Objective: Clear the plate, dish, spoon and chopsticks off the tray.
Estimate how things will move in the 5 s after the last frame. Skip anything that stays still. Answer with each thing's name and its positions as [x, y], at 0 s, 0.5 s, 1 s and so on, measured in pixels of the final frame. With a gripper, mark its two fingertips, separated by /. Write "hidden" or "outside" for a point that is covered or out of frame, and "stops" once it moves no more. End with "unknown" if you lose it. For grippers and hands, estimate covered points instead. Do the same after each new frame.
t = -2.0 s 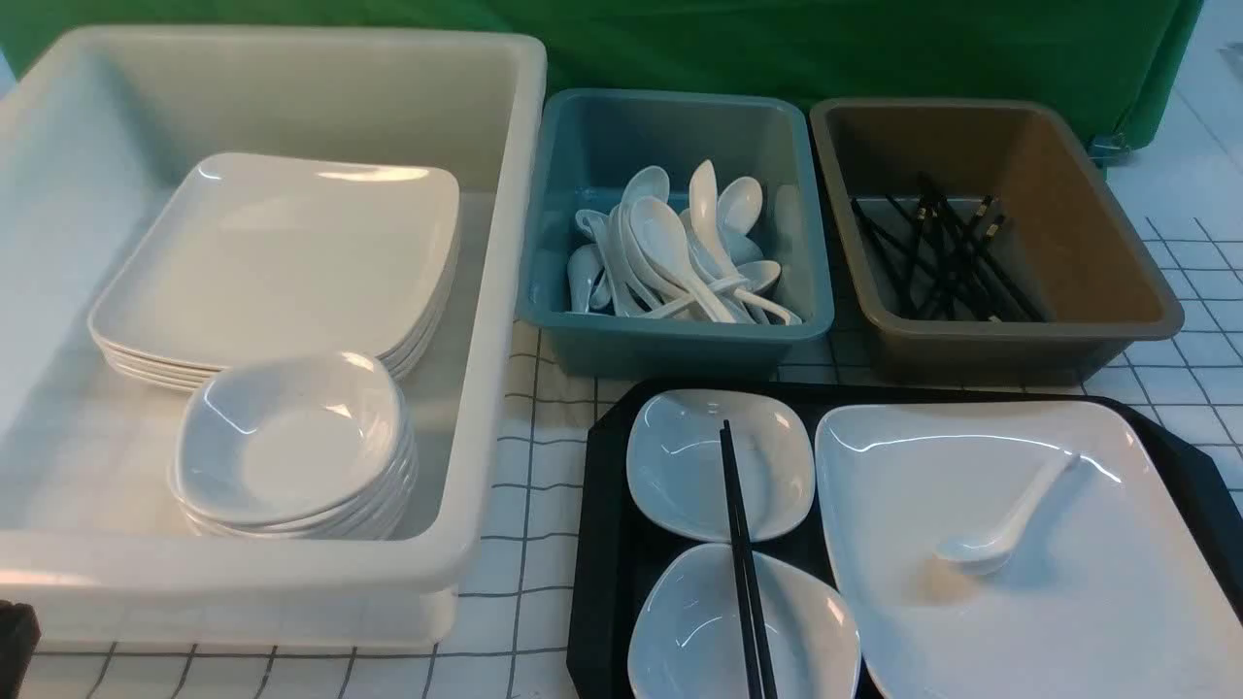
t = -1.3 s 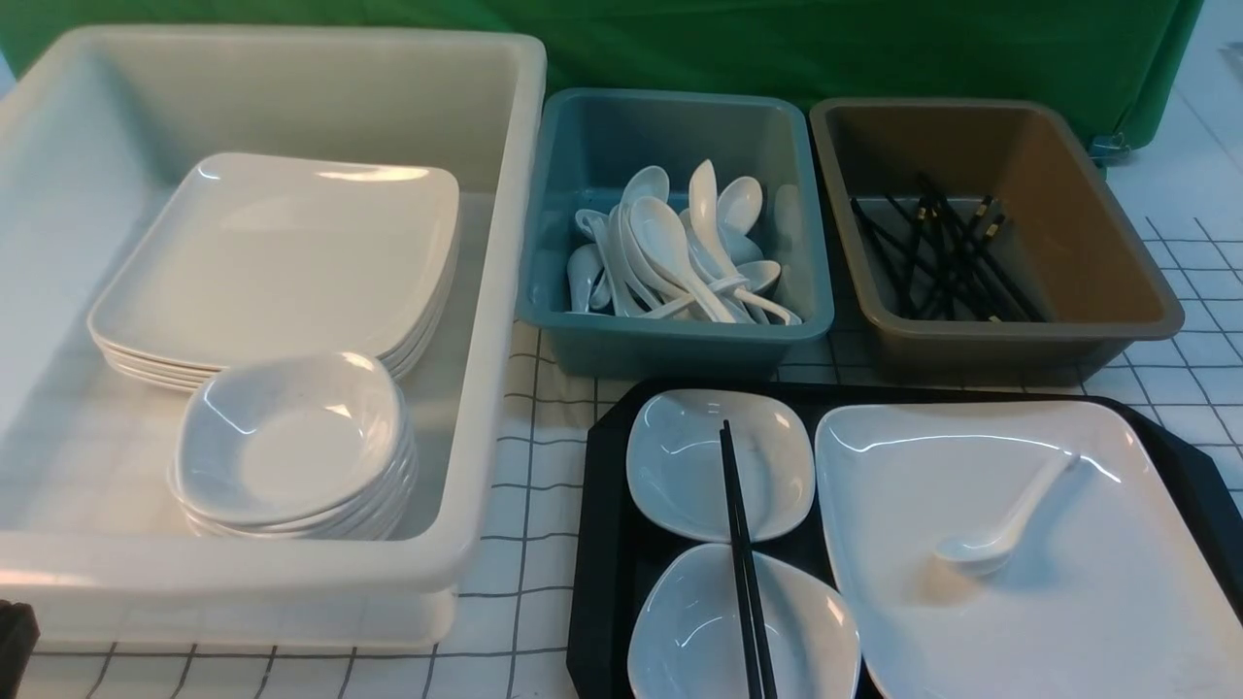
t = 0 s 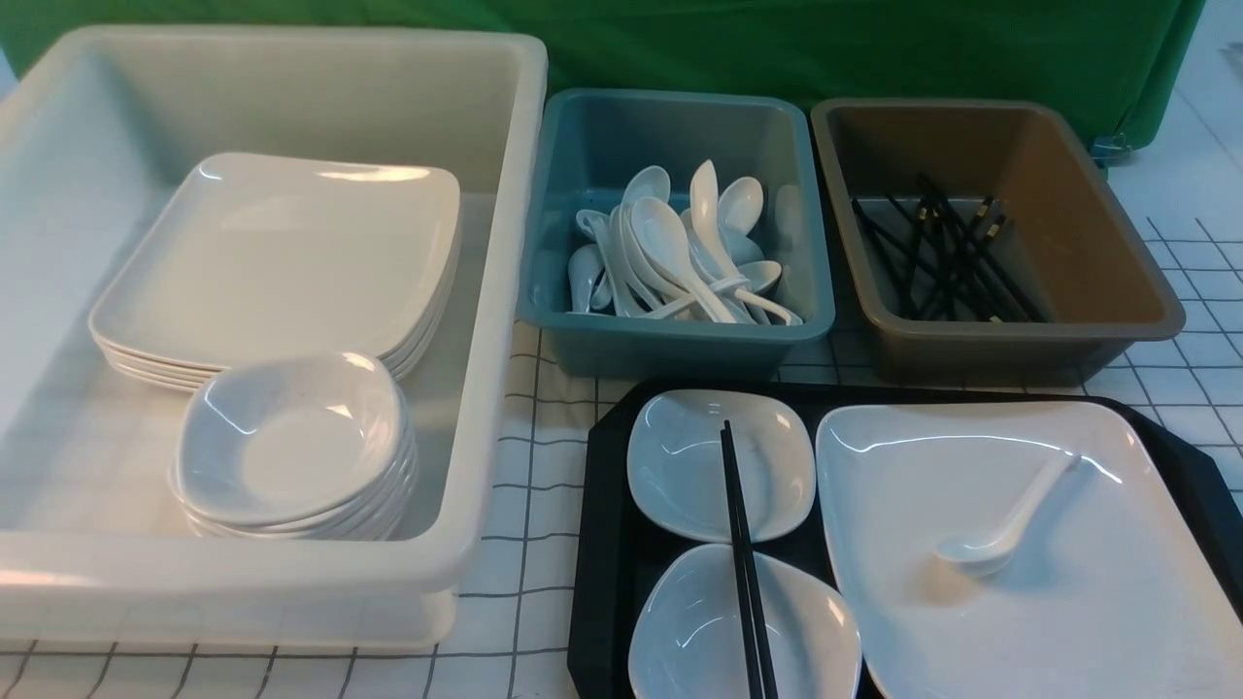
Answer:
white soup spoon: [1002, 526] [1002, 526] [1002, 526] [1002, 526] [1012, 532] [1033, 513] [936, 302] [771, 155] hidden [662, 229] [662, 229]
robot's left gripper: outside [91, 335]/[93, 335] [462, 318]/[462, 318] [844, 446]/[844, 446] [863, 468]/[863, 469] [890, 416]/[891, 416] [714, 275]/[714, 276] [604, 329]/[604, 329] [766, 561]/[767, 561] [721, 603]/[801, 632] [713, 644]/[787, 668]
robot's right gripper: outside outside [1174, 488]/[1175, 488] [1022, 455]/[1083, 455] [1004, 484]/[1075, 488] [1035, 515]/[1044, 515] [970, 300]/[979, 302] [760, 103]/[770, 105] [812, 143]/[841, 145] [1138, 174]/[1139, 174] [1192, 208]/[1198, 208]

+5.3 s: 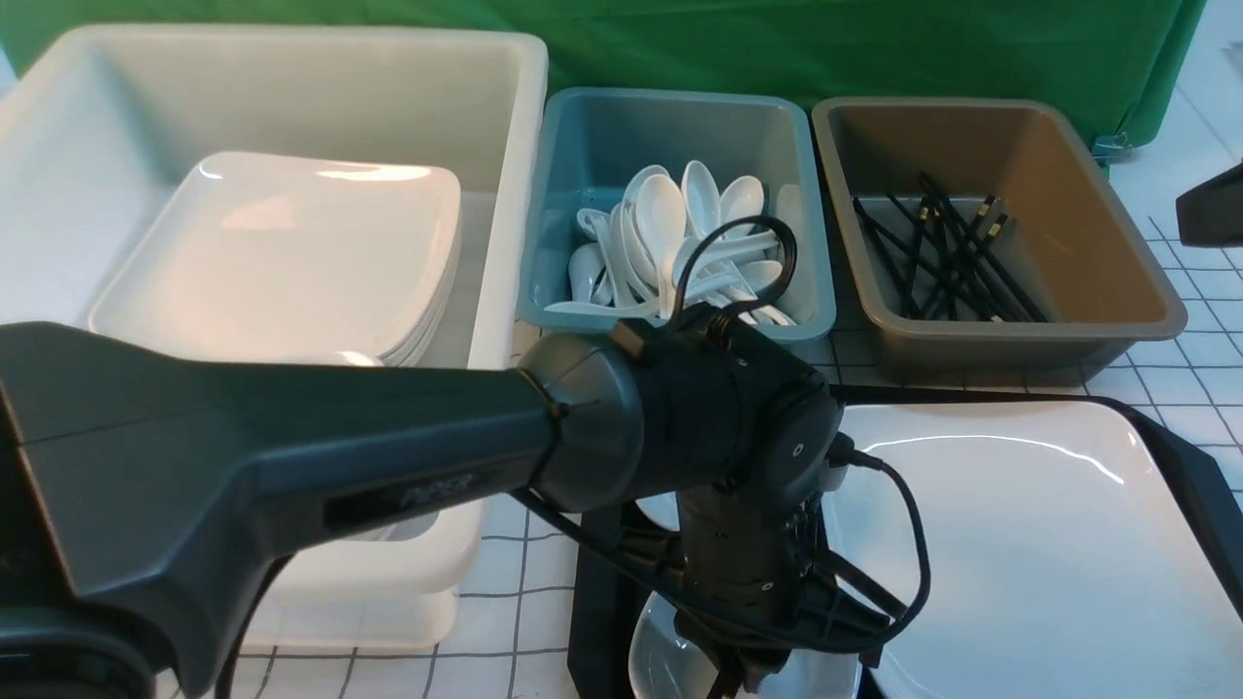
pair of black chopsticks: [748, 571] [827, 420] [921, 312] [955, 296] [935, 292] [955, 278] [959, 263] [967, 249] [974, 254] stops
robot's left gripper: [743, 659]/[758, 664] [792, 582]/[808, 587] [909, 339]/[924, 343] [977, 385]/[992, 384] [966, 341]/[979, 335] [1019, 305]/[1030, 295] [1013, 327]/[1022, 315] [1001, 279]/[1010, 265] [1002, 265]/[1021, 223] [963, 204]/[968, 198] outside
robot's right gripper: [1187, 220]/[1197, 218] [1170, 216]/[1185, 215] [1190, 183]/[1207, 182] [1208, 165]/[1228, 164] [1210, 147]/[1232, 146] outside outside outside outside [1222, 145]/outside outside

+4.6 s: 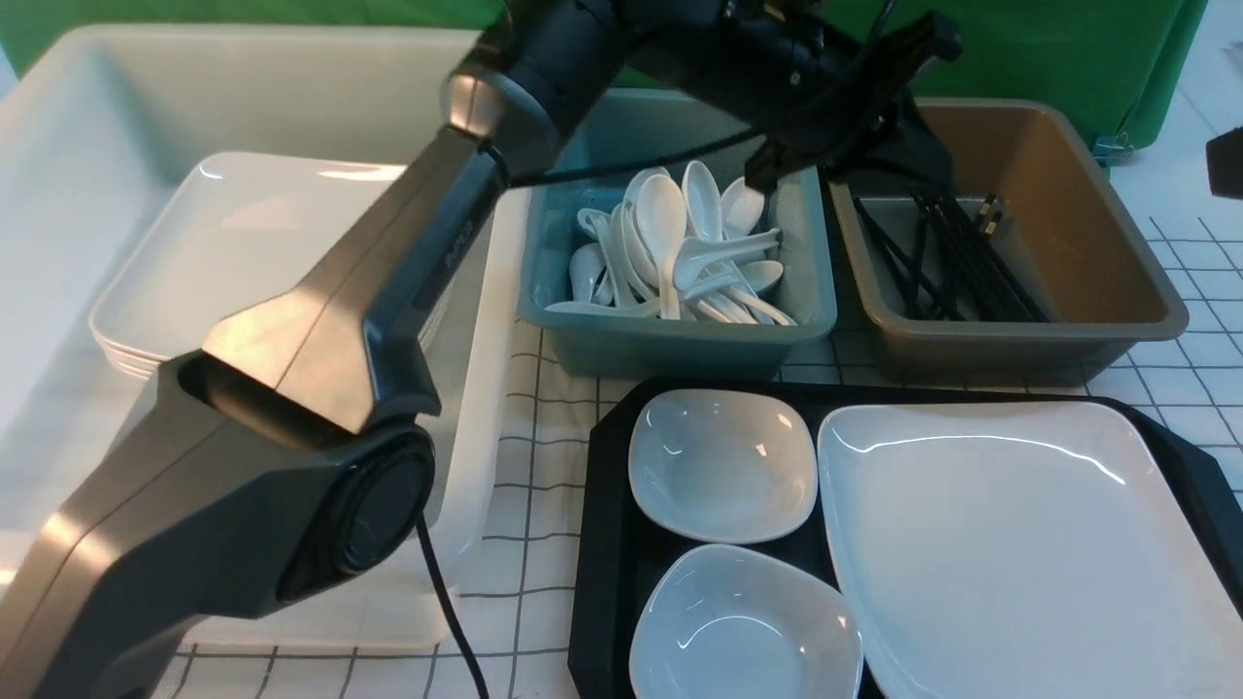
small white dish: [744, 639] [744, 639] [744, 639] [744, 639] [744, 639] [750, 639] [740, 614] [433, 297] [270, 359] [273, 410] [291, 430]
robot's left gripper: [944, 168]/[946, 167] outside [668, 469]/[669, 469] [652, 541]/[683, 563] [671, 559]/[732, 599] [682, 603]/[708, 619] [683, 540]/[687, 542] [331, 246]/[337, 247] [110, 331]/[115, 330] [146, 397]/[200, 388] [309, 117]/[316, 118]
robot's right gripper: [1222, 165]/[1239, 159] outside [1240, 304]/outside [1077, 458]/[1081, 450] [1073, 450]/[1079, 439] [1072, 445]/[1079, 434] [1075, 430]/[1082, 418] [926, 292]/[931, 277] [581, 303]/[581, 302] [568, 304]/[569, 303] [949, 276]/[952, 273]

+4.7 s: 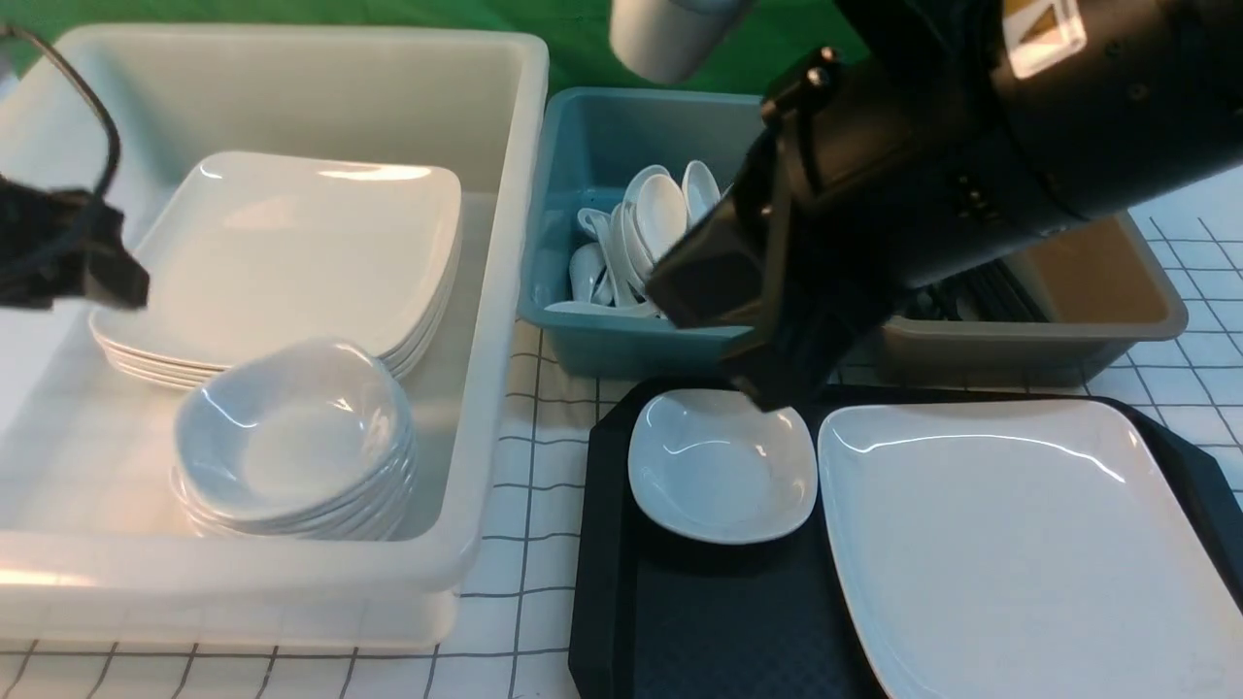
small white dish: [721, 464] [722, 465] [724, 466] [684, 428] [584, 334] [483, 240] [311, 320] [291, 417] [279, 425] stops
robot's left gripper: [61, 296]/[143, 290] [586, 260]/[587, 260] [720, 476]/[760, 538] [720, 494]/[754, 563] [746, 493]/[748, 498] [710, 274]/[713, 278] [357, 301]/[362, 303] [351, 403]/[363, 408] [308, 348]/[387, 373] [526, 313]/[526, 313] [846, 509]/[856, 513]
robot's right gripper: [661, 299]/[662, 297] [1123, 293]/[1125, 292] [1231, 379]/[1232, 378] [1231, 367]/[1232, 366] [1226, 362]/[1227, 361] [1095, 298]/[1096, 297] [780, 297]/[781, 296] [685, 273]/[686, 272] [707, 267]/[708, 266] [921, 255]/[922, 254] outside

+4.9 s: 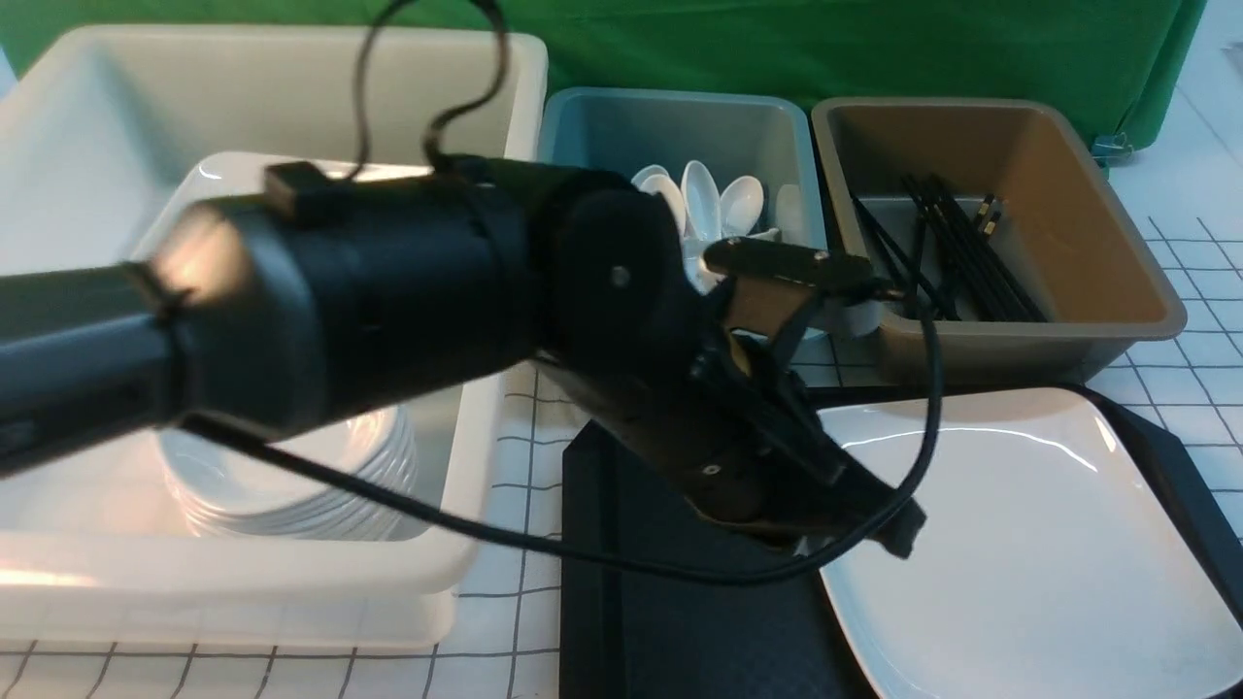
large white square plate: [1014, 555] [1014, 555] [1014, 555] [1019, 561] [979, 549] [914, 454] [729, 223] [346, 43] [175, 107] [252, 210] [262, 247]
robot's left gripper: [817, 536]/[819, 537] [821, 425]/[894, 444] [781, 434]/[853, 448] [821, 455]/[847, 460] [842, 395]/[849, 397] [821, 253]/[826, 255] [621, 20]/[626, 21] outside outside [67, 227]/[70, 224] [63, 293]/[93, 270]
robot's right gripper: outside outside [1220, 346]/[1221, 345] [1216, 330]/[1218, 329] outside outside [1198, 164]/[1199, 164] [904, 72]/[905, 71] [583, 84]/[584, 83] [527, 71]/[527, 70] [530, 81]/[531, 80]

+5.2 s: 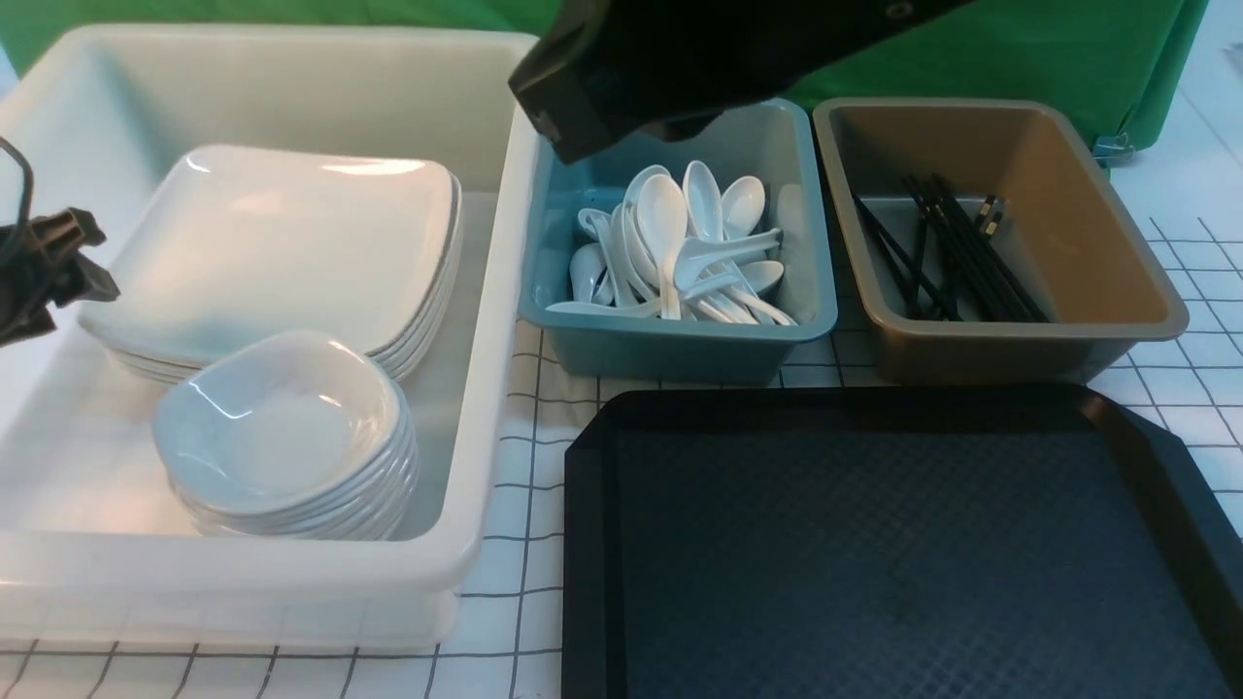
robot's left gripper: [50, 310]/[102, 278] [85, 271]/[109, 260] [161, 249]/[162, 250] [93, 610]/[94, 610] [23, 534]/[24, 534] [18, 530]/[19, 530] [10, 530]/[11, 531] outside [34, 617]/[36, 617] stops
robot's right gripper: [537, 101]/[538, 100] [560, 86]/[561, 85] outside outside outside outside outside outside outside outside outside

